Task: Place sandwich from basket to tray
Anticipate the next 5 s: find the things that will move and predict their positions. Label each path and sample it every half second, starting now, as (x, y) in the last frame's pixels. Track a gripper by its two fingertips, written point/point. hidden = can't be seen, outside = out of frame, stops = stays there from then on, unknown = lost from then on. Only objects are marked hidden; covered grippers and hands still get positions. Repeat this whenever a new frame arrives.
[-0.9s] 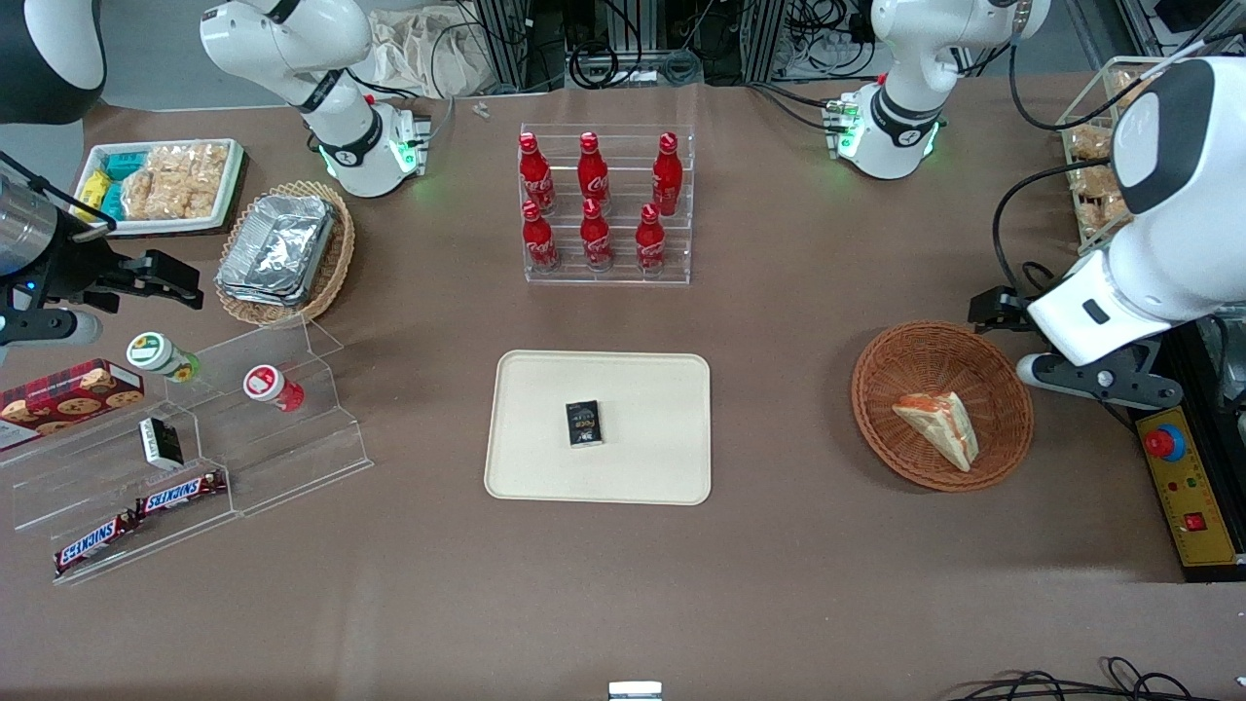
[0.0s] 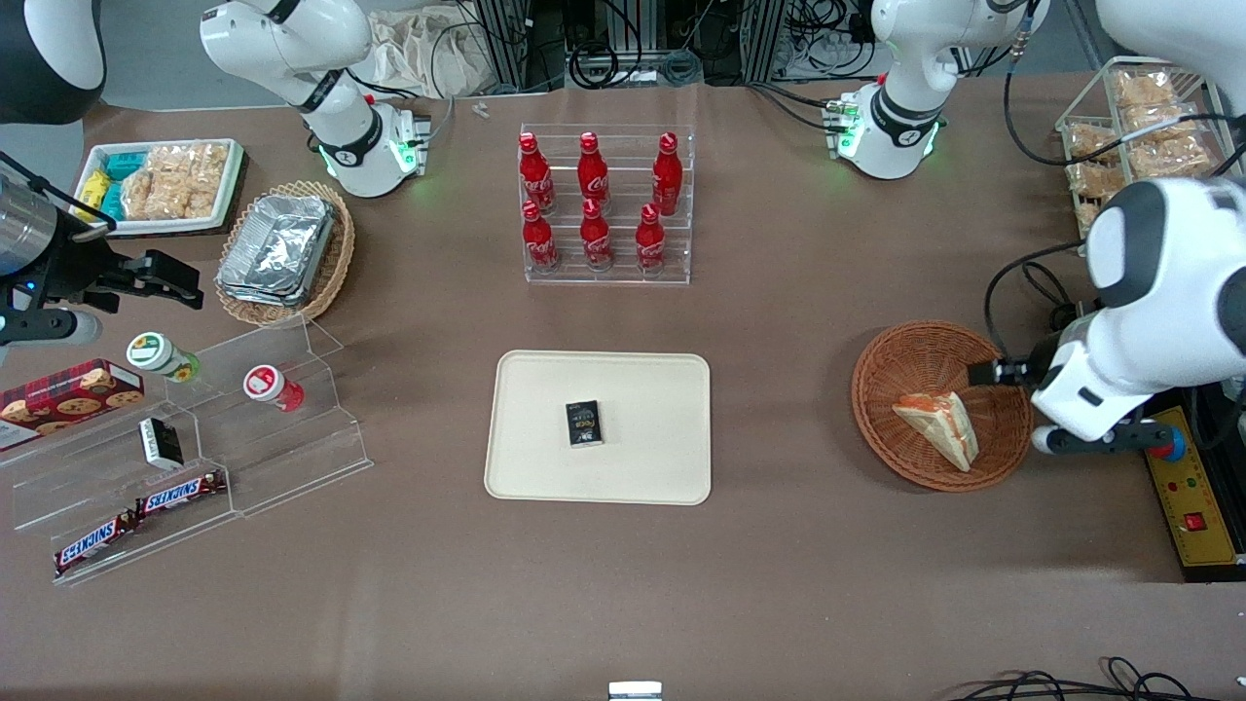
wrapped triangular sandwich: (940, 426) (940, 426) (940, 427) (938, 430) (949, 428) (913, 433) (783, 436) (702, 442) (678, 449) stops
gripper: (976, 388)/(1043, 381) (930, 423)/(979, 399) (931, 422)/(973, 394) (936, 446)/(951, 429) (951, 443)/(962, 431) (924, 438)/(935, 431) (762, 432)/(775, 430) (683, 438)/(694, 437) (665, 445)/(690, 443) (698, 467)/(757, 453) (857, 434)/(926, 418)

